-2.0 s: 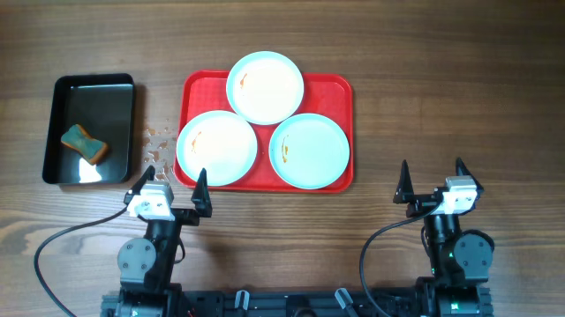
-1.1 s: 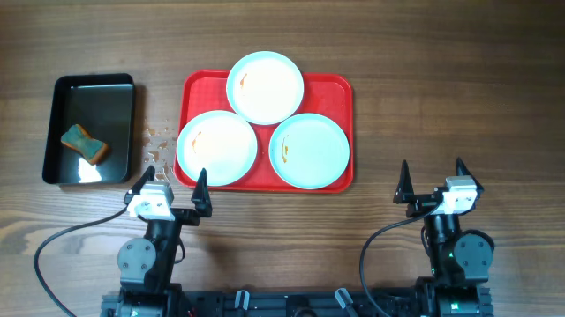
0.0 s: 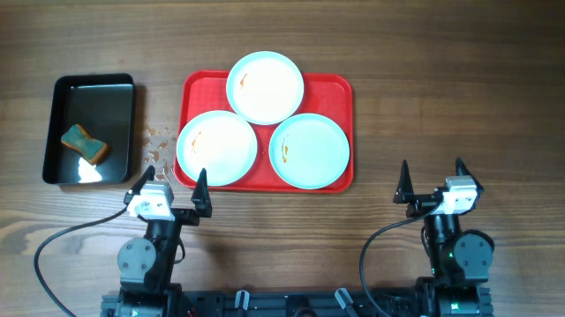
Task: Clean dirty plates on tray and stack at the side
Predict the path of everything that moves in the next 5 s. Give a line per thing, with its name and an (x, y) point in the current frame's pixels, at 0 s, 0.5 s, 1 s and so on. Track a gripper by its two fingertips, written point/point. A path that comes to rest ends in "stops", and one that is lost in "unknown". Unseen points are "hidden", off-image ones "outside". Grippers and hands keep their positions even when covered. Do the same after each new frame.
robot's left gripper: (155, 166)/(202, 169) (155, 166)/(202, 169) (155, 166)/(202, 169) (155, 166)/(202, 169) (155, 166)/(202, 169) (155, 166)/(202, 169) (155, 166)/(202, 169) (168, 165)/(213, 173) (206, 169)/(238, 191) (181, 163)/(220, 174) (181, 146)/(222, 145)

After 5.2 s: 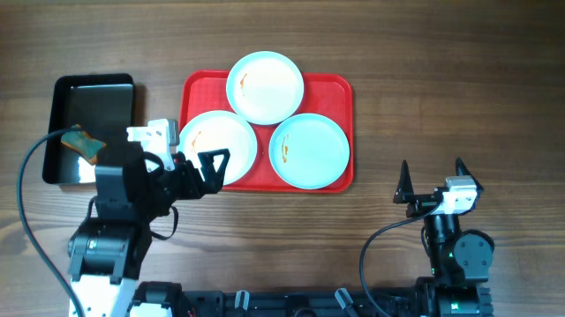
robot's left gripper: (186, 154)/(226, 152) (176, 156)/(215, 143) (158, 157)/(197, 138) (118, 154)/(151, 123) (108, 165)/(139, 132) (79, 172)/(106, 135) (63, 171)/(90, 133) (71, 175)/(97, 139) (75, 166)/(96, 135) (91, 159)/(108, 133) (88, 161)/(103, 137)

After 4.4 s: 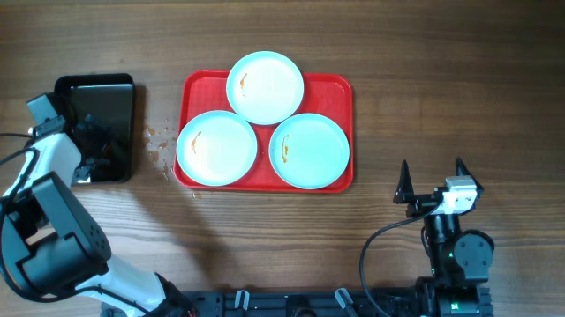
robot's left gripper: (89, 163)/(107, 133) (89, 160)/(104, 136) (90, 162)/(105, 140) (99, 151)/(99, 151) (83, 150)/(99, 125) (68, 143)/(84, 123) (76, 140)/(88, 127) (72, 149)/(96, 123) (95, 151)/(109, 135) (106, 145)/(111, 140) (83, 152)/(110, 122)

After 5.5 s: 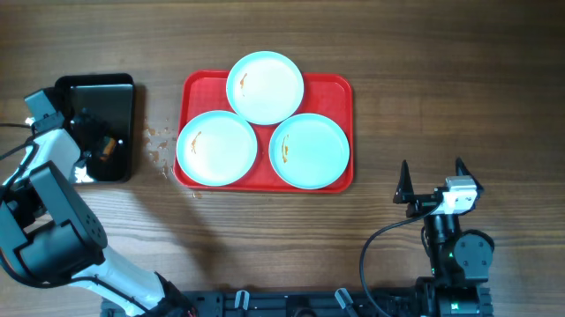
green and orange sponge: (94, 144) (94, 144) (94, 146) (89, 141) (84, 122) (86, 107) (89, 93) (86, 89) (79, 95) (72, 101) (72, 103)
robot's left gripper: (85, 149)/(102, 125) (89, 152)/(103, 130) (84, 157)/(98, 136) (92, 148)/(92, 148) (73, 109)/(74, 109) (90, 97)/(90, 96) (94, 89)/(94, 89) (79, 93)/(79, 93) (74, 102)/(74, 102) stops

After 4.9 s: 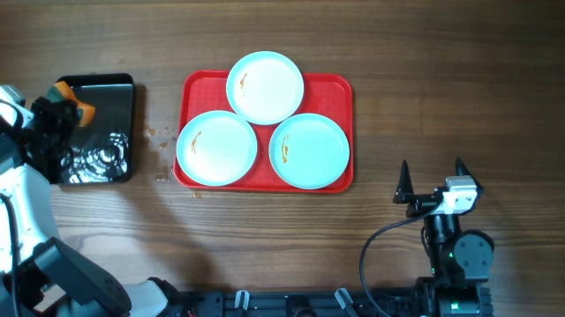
green and orange sponge: (72, 103) (72, 103) (72, 103) (72, 103) (73, 99) (75, 88) (75, 98) (86, 94) (81, 105) (89, 93) (77, 78)
robot's left gripper: (74, 104)/(74, 103) (74, 104)/(74, 103) (74, 104)/(74, 103) (74, 104)/(74, 103) (76, 105)/(76, 105) (78, 86)/(78, 86) (80, 117)/(80, 117) (87, 82)/(87, 82) (80, 88)/(80, 88) (93, 117)/(93, 117) (81, 78)/(82, 78)

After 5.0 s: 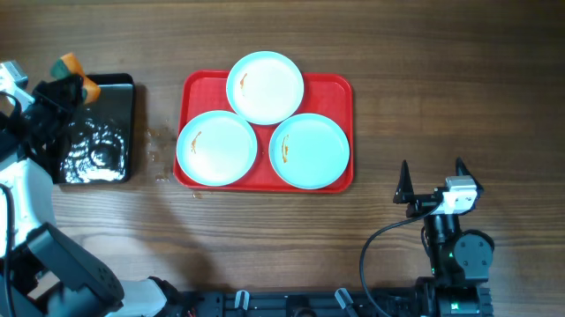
green and orange sponge: (77, 78) (87, 122) (79, 71) (82, 101) (76, 70) (80, 83) (78, 97) (78, 73) (165, 69) (208, 92) (218, 130)
robot's left gripper: (81, 78)/(82, 78) (91, 118)/(91, 118) (85, 75)/(85, 74) (82, 94)/(82, 94) (100, 104)/(100, 103) (82, 90)/(82, 90) (85, 133)/(85, 133) (77, 62)/(77, 62) (180, 72)/(180, 71) (212, 95)/(212, 95) (225, 132)/(225, 132)

